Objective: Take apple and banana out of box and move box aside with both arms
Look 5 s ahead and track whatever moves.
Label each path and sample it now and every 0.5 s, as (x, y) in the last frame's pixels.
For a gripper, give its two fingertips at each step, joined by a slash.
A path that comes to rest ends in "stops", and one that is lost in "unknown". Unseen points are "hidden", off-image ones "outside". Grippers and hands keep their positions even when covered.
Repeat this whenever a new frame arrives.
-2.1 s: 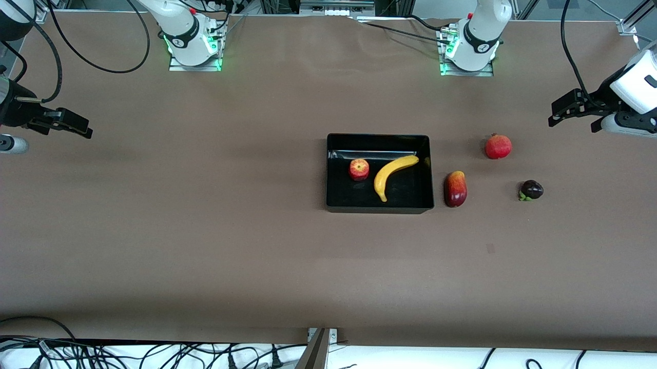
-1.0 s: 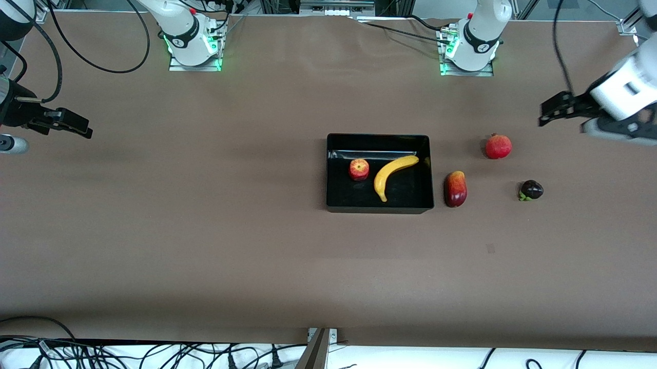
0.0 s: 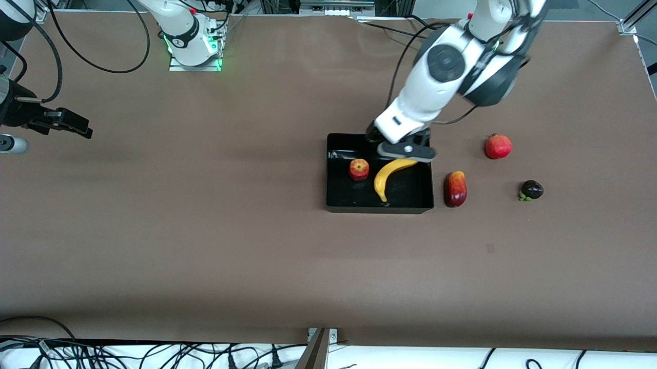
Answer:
small red-yellow apple: (359, 169) hidden hidden hidden hidden hidden (479, 180) stops
robot's left gripper: (374, 144)/(405, 149) (351, 160)/(377, 166) (347, 165)/(373, 171) (351, 169)/(368, 174) (382, 172)/(401, 177) (452, 170)/(471, 179) (475, 175)/(491, 184) (471, 175)/(492, 187) (448, 157)/(474, 173) (387, 152)/(412, 167) (384, 160)/(407, 175)

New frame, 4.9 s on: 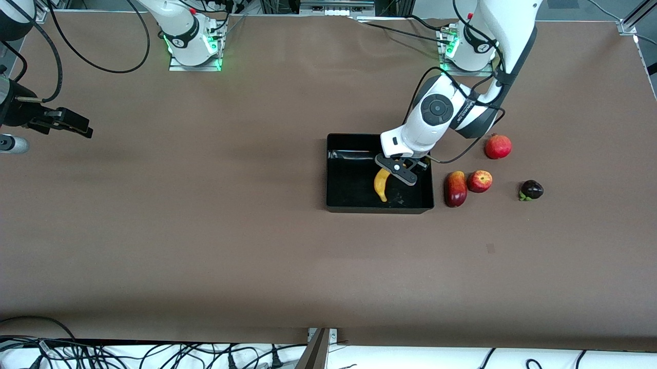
yellow banana: (391, 174) (391, 174) (394, 174) (401, 173) (414, 173) (468, 191) (473, 199) (478, 206) (482, 214) (487, 221) (490, 225)
robot's left gripper: (385, 159)/(408, 174) (381, 160)/(402, 174) (387, 163)/(397, 170) (390, 165)/(398, 170) (404, 159)/(413, 164) (466, 175)/(475, 182) (484, 211)/(491, 219) (481, 211)/(494, 224) (480, 207)/(499, 227) stops
robot's right gripper: (50, 130)/(89, 134) (50, 130)/(89, 134) (50, 130)/(89, 134) (50, 130)/(89, 134) (50, 130)/(89, 134) (60, 132)/(99, 135) (160, 147)/(195, 140) (248, 159)/(279, 156) (296, 161)/(325, 160) (311, 166)/(339, 165) (325, 167)/(334, 167)

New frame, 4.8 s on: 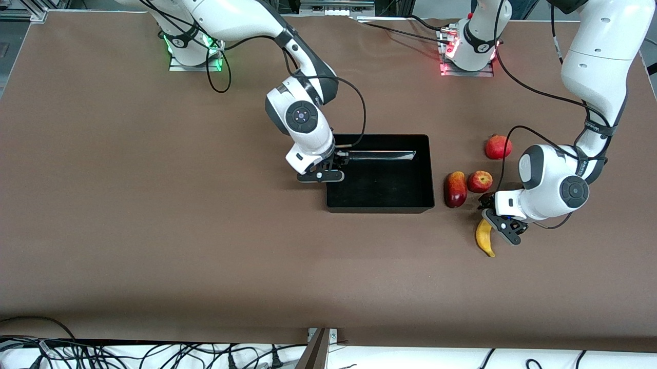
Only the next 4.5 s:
black plastic box: (380, 173) (371, 177) (333, 182) (259, 185) (205, 185) (182, 187) stops
robot's left gripper: (480, 207)/(499, 227) (480, 208)/(499, 228) (485, 210)/(504, 230) (533, 186)/(562, 209) (557, 139)/(597, 154) (559, 103)/(602, 109) (561, 104)/(603, 109) (560, 105)/(601, 109) (558, 108)/(599, 107) (550, 117)/(590, 117)
robot's right gripper: (321, 166)/(339, 165) (324, 170)/(325, 170) (291, 177)/(292, 177) (195, 188)/(197, 188) (130, 180)/(132, 180) (122, 178)/(124, 178) (93, 162)/(120, 165) (74, 150)/(112, 152) (67, 144)/(105, 144) (53, 130)/(91, 131)

